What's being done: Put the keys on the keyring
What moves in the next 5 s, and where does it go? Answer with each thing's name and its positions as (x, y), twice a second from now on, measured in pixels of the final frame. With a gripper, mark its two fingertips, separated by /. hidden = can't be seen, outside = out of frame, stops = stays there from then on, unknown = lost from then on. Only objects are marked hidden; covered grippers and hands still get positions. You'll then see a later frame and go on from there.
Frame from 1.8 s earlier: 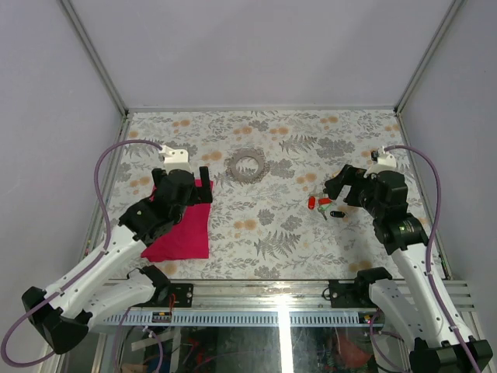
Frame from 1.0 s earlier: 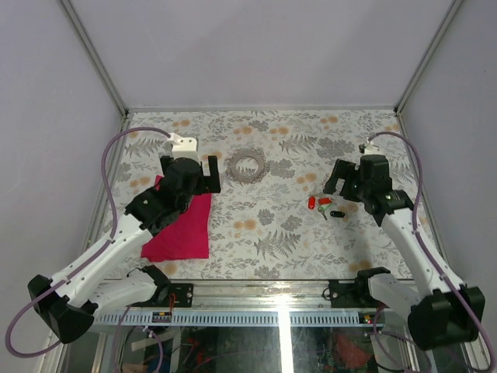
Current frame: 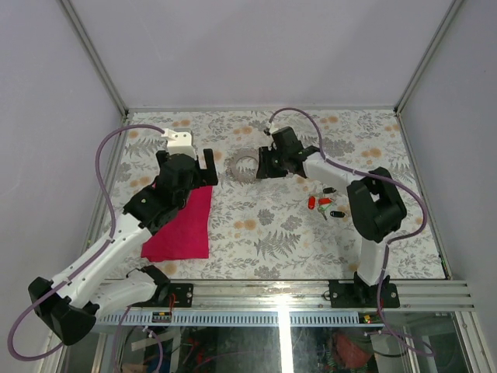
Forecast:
large metal ring with small keyrings: (247, 166) (247, 166) (247, 166) (246, 167) (246, 169) (260, 181) (277, 200) (291, 214) (289, 218) (286, 215) (285, 205)
robot's left gripper: (182, 166)/(212, 165) (186, 169)/(212, 168) (188, 170)/(213, 170) (188, 172)/(213, 172) (188, 172)/(213, 172) (188, 168)/(218, 168) (208, 167)/(235, 172) (247, 179)/(266, 195) (259, 188)/(272, 203) (264, 187)/(278, 205) (270, 189)/(288, 207)
robot's right gripper: (258, 177)/(267, 176) (253, 172)/(260, 171) (253, 176)/(257, 175) (253, 178)/(258, 177) (258, 180)/(258, 180) (271, 181)/(271, 181) (287, 188)/(287, 188) (290, 192)/(290, 192) (287, 192)/(287, 192) (289, 189)/(289, 189) (291, 184)/(291, 184)

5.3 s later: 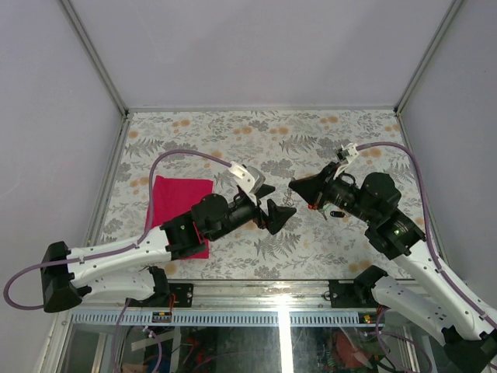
robot's left gripper: (276, 189)/(295, 207) (279, 186)/(295, 197) (287, 192)/(288, 193) (279, 191)/(281, 192) (280, 197)/(282, 198) (281, 198)/(283, 200) (280, 197)/(281, 198) stops
robot's right gripper: (290, 183)/(290, 183) (290, 183)/(290, 183) (290, 182)/(290, 182) (293, 188)/(299, 181) (301, 203)/(311, 185) (292, 202)/(298, 188) (289, 198)/(293, 188) (285, 198)/(287, 191) (281, 198)/(284, 189) (283, 190)/(284, 188) (284, 189)/(284, 189)

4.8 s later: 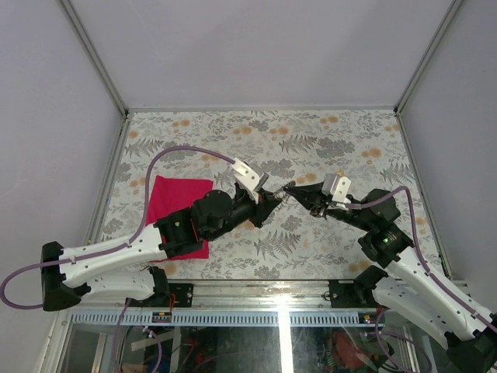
large metal ring with small keyrings: (278, 200) (282, 206) (275, 215) (277, 221) (283, 227) (287, 231) (279, 234) (279, 234) (286, 233) stops
robot's left gripper: (278, 196)/(280, 198) (270, 192)/(280, 201) (258, 193)/(269, 209) (273, 204)/(277, 217) (276, 206)/(279, 218) (281, 209)/(282, 216) (283, 212)/(285, 217) (282, 210)/(284, 220) (287, 214)/(288, 219) (288, 217)/(288, 217) (289, 219)/(289, 219)
robot's right gripper: (285, 188)/(285, 188) (286, 193)/(286, 193) (286, 200)/(286, 200) (287, 205)/(287, 205) (284, 213)/(284, 213) (285, 217)/(285, 217) (286, 218)/(286, 218) (286, 218)/(286, 218) (285, 218)/(285, 218) (287, 219)/(287, 219) (288, 223)/(288, 221)

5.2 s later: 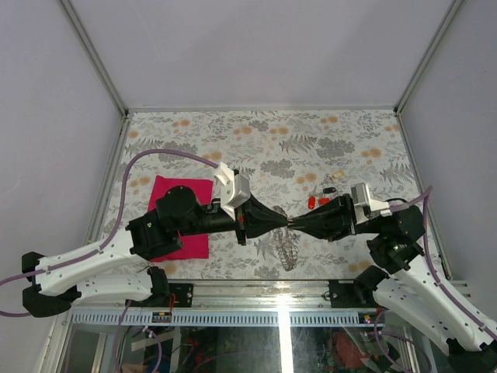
large metal ring with small keyrings: (284, 238) (286, 235) (288, 232) (288, 228) (287, 225) (287, 228) (290, 223) (290, 223) (290, 228) stops
robot's left gripper: (288, 219)/(288, 220) (288, 219)/(288, 220) (280, 210)/(282, 218) (280, 204)/(283, 217) (287, 197)/(290, 210) (291, 199)/(293, 205) (292, 201)/(293, 205) (295, 204)/(295, 204) (295, 210)/(295, 210) (293, 215)/(294, 215) (286, 210)/(288, 218)
robot's right gripper: (288, 224)/(288, 221) (288, 222)/(288, 222) (290, 216)/(290, 216) (293, 205)/(293, 205) (294, 205)/(294, 205) (295, 206)/(295, 206) (294, 205)/(294, 205) (294, 206)/(294, 205) (294, 212)/(294, 208) (292, 213)/(292, 212) (293, 215)/(293, 215)

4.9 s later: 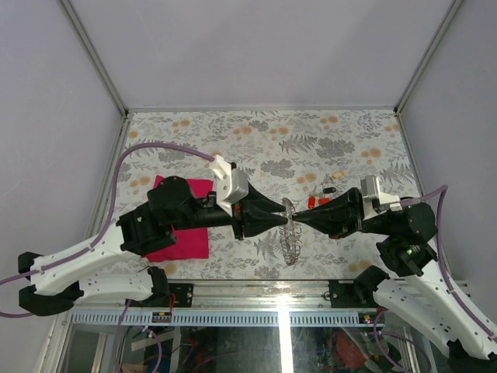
large metal ring with small keyrings: (290, 232) (291, 228) (295, 227) (298, 229) (296, 229) (292, 230) (293, 232) (292, 233) (298, 232) (316, 231) (334, 229)
robot's left gripper: (287, 210)/(289, 218) (284, 207)/(285, 216) (288, 204)/(290, 215) (296, 206)/(298, 216) (296, 206)/(297, 215) (295, 210)/(295, 211) (296, 212)/(296, 212) (295, 214)/(295, 214) (276, 197)/(282, 212) (274, 201)/(288, 215) (289, 193)/(305, 202)
robot's right gripper: (293, 215)/(293, 215) (294, 208)/(294, 208) (298, 208)/(298, 208) (298, 209)/(298, 209) (298, 209)/(298, 209) (295, 210)/(295, 210) (297, 215)/(297, 211) (296, 214)/(296, 214) (301, 213)/(301, 213) (320, 217)/(320, 217) (349, 213)/(349, 213)

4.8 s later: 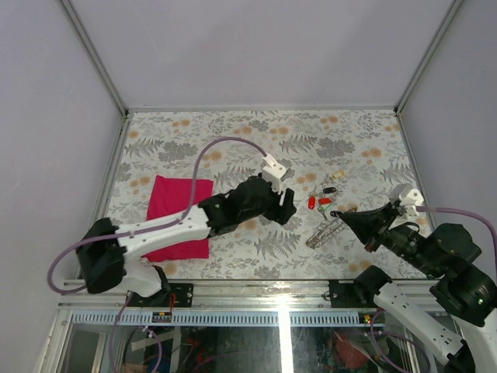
large metal ring with small keyrings: (331, 228) (342, 230) (344, 232) (342, 233) (338, 235) stops
robot's left gripper: (279, 198)/(295, 208) (304, 188)/(319, 198) (301, 191)/(310, 202) (305, 187)/(310, 195) (308, 190)/(313, 197) (310, 192)/(312, 195) (302, 200)/(302, 200) (299, 197)/(302, 201) (303, 174)/(311, 178) (297, 178)/(307, 178) (299, 182)/(308, 181)
robot's right gripper: (341, 213)/(341, 213) (355, 213)/(355, 213) (355, 216)/(355, 216) (353, 217)/(353, 217) (351, 219)/(351, 219) (349, 221)/(349, 221) (347, 222)/(347, 222) (344, 222)/(344, 222) (346, 221)/(346, 221) stops

